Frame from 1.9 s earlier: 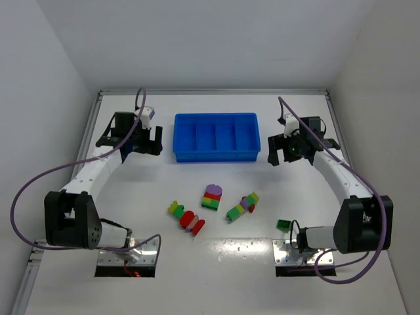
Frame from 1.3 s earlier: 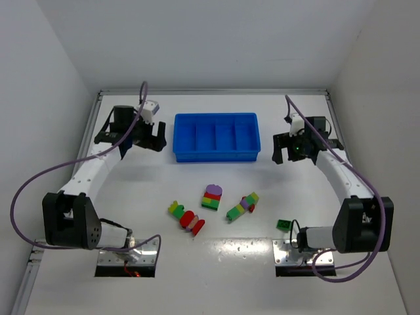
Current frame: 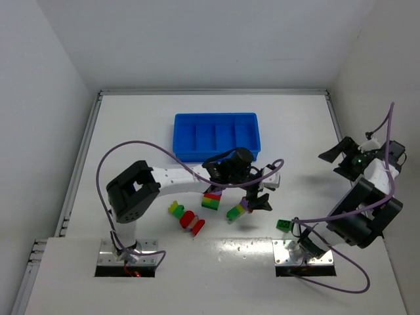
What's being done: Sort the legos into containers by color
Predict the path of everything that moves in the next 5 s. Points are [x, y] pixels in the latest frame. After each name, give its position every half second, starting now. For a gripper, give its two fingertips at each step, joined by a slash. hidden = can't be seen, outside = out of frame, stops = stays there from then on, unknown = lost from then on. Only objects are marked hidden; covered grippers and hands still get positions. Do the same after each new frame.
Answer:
dark green lego brick: [283, 225] [284, 225] [284, 225] [285, 225] [285, 224] [283, 222] [262, 178] hidden hidden hidden hidden
robot's left gripper: [275, 191]/[272, 209] [284, 201]/[281, 218] [287, 210]/[284, 227] [290, 217]/[286, 233] [290, 215]/[288, 231] [289, 218]/[288, 226] [263, 176]/[265, 184] [187, 110]/[194, 113] [183, 124]/[190, 126] [184, 129]/[191, 131] [185, 129]/[192, 131]
robot's right gripper: [320, 156]/[334, 169] [322, 155]/[333, 168] [322, 155]/[333, 169] [322, 156]/[332, 169] [321, 157]/[331, 171] [321, 157]/[331, 171] [317, 155]/[326, 168] [303, 152]/[315, 162] stops

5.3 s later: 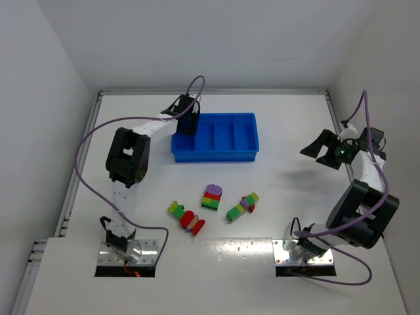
lime lego brick: [173, 207] [173, 207] [173, 207] [173, 207] [173, 207] [173, 207] hidden hidden hidden [186, 196] [187, 190]
red, tan and green lego stack: [189, 220] [189, 220] [189, 220] [189, 220] [189, 220] [189, 220] [189, 220] [190, 220] [195, 213] [204, 199] [206, 194]
rounded purple lego piece: [214, 190] [214, 190] [214, 190] [214, 190] [214, 190] [214, 190] [214, 190] [214, 190] [214, 185] [215, 177] [215, 175]
red, lime and green lego block: [211, 201] [211, 201] [211, 201] [211, 201] [211, 201] [211, 201] [211, 201] [211, 201] [212, 197] [215, 189] [215, 186]
robot's left gripper: [185, 129]/[193, 131] [183, 125]/[195, 128] [189, 115]/[203, 118] [180, 142]/[190, 153] [165, 175]/[167, 190] [173, 197]/[167, 212] [180, 198]/[172, 214] [181, 202]/[174, 214] [183, 199]/[179, 211] [188, 188]/[187, 201] [189, 185]/[190, 197]
robot's right gripper: [301, 151]/[316, 160] [301, 152]/[316, 160] [294, 152]/[310, 157] [275, 162]/[289, 157] [256, 171]/[268, 160] [257, 171]/[270, 160] [258, 172]/[271, 161] [258, 173]/[271, 161] [255, 174]/[267, 163] [240, 184]/[246, 177] [236, 188]/[240, 182]

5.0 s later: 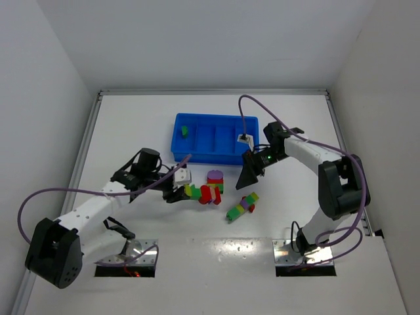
lime lego brick: [187, 190] [190, 181] [191, 175] [193, 169] [196, 164] [196, 164] [195, 165] [194, 167] [192, 174] [189, 186] [188, 193]
red, tan and green lego stack: [206, 194] [207, 186] [208, 180] [212, 174] [215, 169] [215, 169] [214, 171] [211, 173] [210, 176] [210, 181] [210, 192]
robot's left gripper: [189, 185]/[190, 197] [193, 174]/[194, 186] [193, 171]/[195, 183] [196, 162]/[199, 174] [198, 157]/[201, 169] [199, 158]/[201, 170] [199, 159]/[201, 171] [198, 159]/[201, 171] [193, 170]/[196, 182] [190, 182]/[193, 193] [189, 187]/[192, 198]
robot's right gripper: [236, 188]/[240, 182] [235, 189]/[237, 185] [234, 191]/[235, 187] [230, 190]/[230, 192] [227, 182]/[226, 185] [226, 179]/[225, 183] [223, 174]/[222, 177] [217, 177]/[217, 179] [221, 179]/[221, 180] [224, 178]/[224, 179] [225, 182]/[225, 182]

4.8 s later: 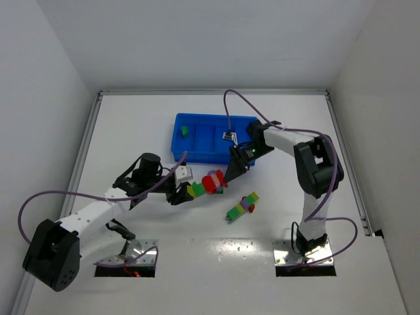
lime lego brick: [190, 191] [182, 196] [188, 172] [205, 133] hidden hidden hidden [208, 138] [208, 138] [208, 138] hidden
red, tan and green lego stack: [210, 184] [210, 210] [210, 217] stops
robot's left gripper: [191, 187]/[193, 198] [181, 190]/[183, 201] [185, 167]/[189, 177] [200, 127]/[208, 134] [205, 120]/[214, 125] [202, 120]/[211, 125] [204, 124]/[213, 129] [201, 122]/[213, 127] [200, 104]/[218, 117] [198, 167]/[201, 189] [203, 167]/[214, 181]
robot's right gripper: [224, 181]/[225, 181] [228, 183]/[228, 183] [229, 178]/[233, 177] [245, 161]/[254, 156] [252, 159]/[262, 155] stops

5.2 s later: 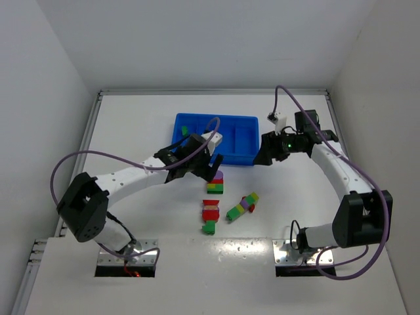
rounded purple lego piece: [215, 175] hidden hidden hidden hidden [212, 177] hidden hidden hidden [236, 164] [236, 163]
red, lime and green lego block: [215, 186] [215, 186] [214, 186] [213, 185] [208, 186] [203, 186] hidden hidden hidden [227, 171] [226, 169]
robot's left gripper: [198, 162]/[215, 174] [212, 172]/[231, 180] [208, 170]/[228, 176] [206, 176]/[222, 179] [210, 175]/[224, 181] [205, 173]/[215, 187] [210, 169]/[219, 184] [215, 170]/[224, 186] [216, 170]/[224, 185] [220, 166]/[227, 184] [202, 158]/[210, 172]
robot's right gripper: [254, 162]/[265, 157] [254, 162]/[266, 157] [254, 162]/[266, 157] [254, 162]/[266, 158] [253, 163]/[264, 158] [243, 165]/[248, 165] [228, 173]/[231, 175] [220, 173]/[223, 175] [220, 177]/[221, 178] [231, 168]/[233, 169] [240, 163]/[241, 163]

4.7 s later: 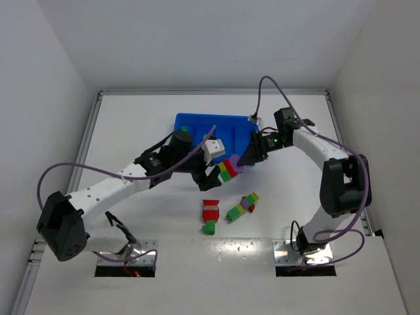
rounded purple lego piece: [236, 164] [236, 161] [233, 163] [233, 163] [238, 159] [243, 155] [243, 142] [229, 133] stops
red, lime and green lego block: [227, 171] [226, 169] [223, 171] [222, 173] [221, 177] [221, 180] [208, 162] [193, 152] stops
robot's left gripper: [214, 164]/[221, 183] [206, 161]/[209, 169] [209, 163]/[211, 169] [213, 166]/[213, 170] [215, 172]/[215, 174] [214, 179]/[214, 181] [202, 163]/[204, 168] [182, 151]/[187, 155] [183, 153]/[187, 156] [183, 153]/[188, 157] [185, 156]/[189, 159]
robot's right gripper: [238, 164]/[239, 164] [238, 162]/[238, 161] [234, 165]/[234, 164] [233, 165]/[233, 164] [233, 165]/[232, 164] [243, 156]/[243, 155] [244, 146]/[248, 145] [226, 130]/[230, 129] [224, 129]/[229, 127] [219, 132]/[230, 127] [224, 118]/[235, 112]

